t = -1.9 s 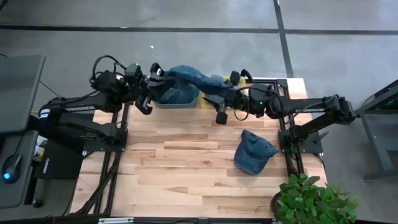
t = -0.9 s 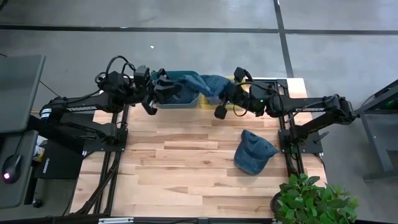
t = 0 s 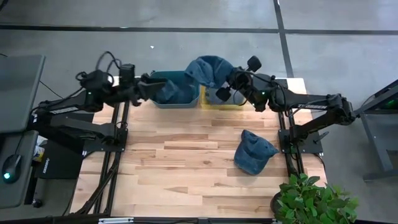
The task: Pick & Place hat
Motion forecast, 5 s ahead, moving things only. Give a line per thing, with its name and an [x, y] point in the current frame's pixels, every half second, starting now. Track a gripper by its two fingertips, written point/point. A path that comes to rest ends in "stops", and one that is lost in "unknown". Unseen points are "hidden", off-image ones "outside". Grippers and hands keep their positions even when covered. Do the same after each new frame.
blue denim cap: [208, 73] [212, 64] [212, 65] [210, 66] [210, 69] [211, 71] [211, 70] [201, 69] [178, 76] [171, 78] [172, 80]
robot's left gripper: [168, 80]/[165, 84] [193, 82]/[192, 81] [205, 78]/[203, 74] [208, 74]/[206, 70] [218, 72]/[216, 68] [218, 72]/[218, 72] [216, 68]/[216, 68] [206, 62]/[206, 62] [184, 77]/[184, 77] [175, 75]/[174, 75] [180, 79]/[180, 79]
robot's right gripper: [222, 65]/[222, 65] [232, 56]/[233, 55] [235, 53]/[235, 53] [230, 55]/[231, 55] [228, 60]/[229, 60] [229, 61]/[229, 61] [229, 64]/[232, 60] [238, 69]/[245, 61] [232, 82]/[237, 74] [231, 87]/[236, 80] [231, 87]/[237, 80]

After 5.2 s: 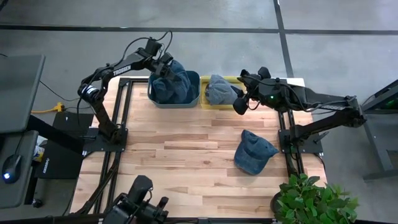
blue denim cap: [173, 81] [175, 81] [177, 81] [178, 79] [178, 72] [179, 69] [176, 69] stops
robot's left gripper: [181, 80]/[181, 80] [182, 80]/[182, 80] [187, 82]/[187, 82] [186, 79]/[185, 79] [177, 73]/[177, 71] [177, 76]/[177, 75] [172, 77]/[173, 77] [173, 88]/[174, 89] [171, 86]/[172, 88] [161, 77]/[163, 80] [152, 79]/[153, 82]
robot's right gripper: [231, 87]/[237, 80] [226, 88]/[232, 81] [225, 88]/[231, 81] [225, 88]/[231, 81] [225, 88]/[231, 81] [225, 88]/[231, 81] [225, 88]/[230, 81] [204, 88]/[209, 82] [193, 79]/[198, 73] [185, 72]/[190, 66] [188, 67]/[194, 61]

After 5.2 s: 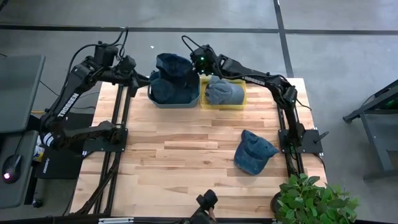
blue denim cap: [173, 67] [173, 67] [173, 67] [174, 68] [174, 69] [175, 70] [175, 77] [173, 81] [173, 82] [173, 85] [174, 86]
robot's right gripper: [185, 68]/[193, 61] [185, 64]/[193, 60] [184, 66]/[191, 62] [186, 65]/[189, 63] [186, 65]/[186, 65] [189, 65]/[189, 65] [189, 74]/[189, 74] [176, 79]/[176, 79] [171, 86]/[171, 86] [171, 90]/[171, 90] [167, 93]/[170, 90]

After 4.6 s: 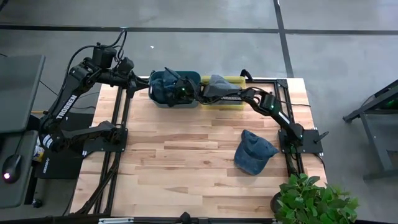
robot's right gripper: [170, 92]/[170, 92] [166, 94]/[171, 91] [168, 86]/[174, 81] [184, 87]/[190, 79] [217, 105]/[224, 100] [232, 124]/[241, 119] [241, 143]/[251, 141] [251, 148]/[260, 150] stops

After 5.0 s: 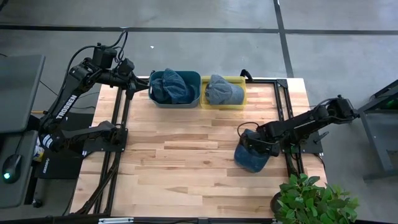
dark blue baseball cap: [252, 151] [252, 151] [248, 143] [243, 135] [237, 124] [230, 108] [226, 101] [227, 101] [227, 101] [221, 101] [217, 93]
robot's left gripper: [148, 84]/[149, 87] [148, 84]/[149, 87] [148, 84]/[149, 87] [148, 85]/[149, 88] [151, 88]/[152, 90] [167, 94]/[166, 95] [191, 93]/[190, 94] [205, 97]/[206, 97] [209, 99]/[210, 100] [209, 98]/[211, 98] [209, 101]/[212, 102]
robot's right gripper: [251, 150]/[258, 152] [254, 149]/[254, 149] [250, 145]/[250, 145] [243, 137]/[243, 137] [237, 124]/[237, 123] [231, 106]/[231, 105] [227, 101]/[227, 100] [228, 104]/[228, 103] [231, 100]/[231, 99] [221, 101]/[221, 101] [217, 93]/[217, 92]

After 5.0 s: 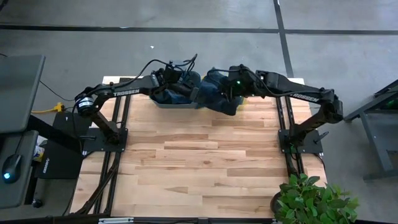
dark blue baseball cap: [217, 93] [215, 91] [214, 89] [212, 89] [212, 88] [201, 83] [189, 79] [180, 78] [182, 83] stops
robot's left gripper: [209, 101]/[212, 102] [210, 100]/[213, 101] [208, 100]/[212, 102] [210, 100]/[210, 100] [210, 101]/[210, 101] [205, 94]/[205, 95] [190, 86]/[190, 86] [184, 86]/[185, 86] [190, 96]/[190, 96] [189, 95]/[191, 96] [185, 93]/[193, 95]
robot's right gripper: [217, 93]/[217, 92] [213, 90]/[213, 90] [211, 88]/[211, 87] [211, 87]/[211, 87] [213, 86]/[214, 83] [227, 88]/[231, 79] [232, 94]/[237, 86] [232, 94]/[237, 85] [231, 93]/[236, 85] [230, 98]/[235, 90] [231, 102]/[235, 93]

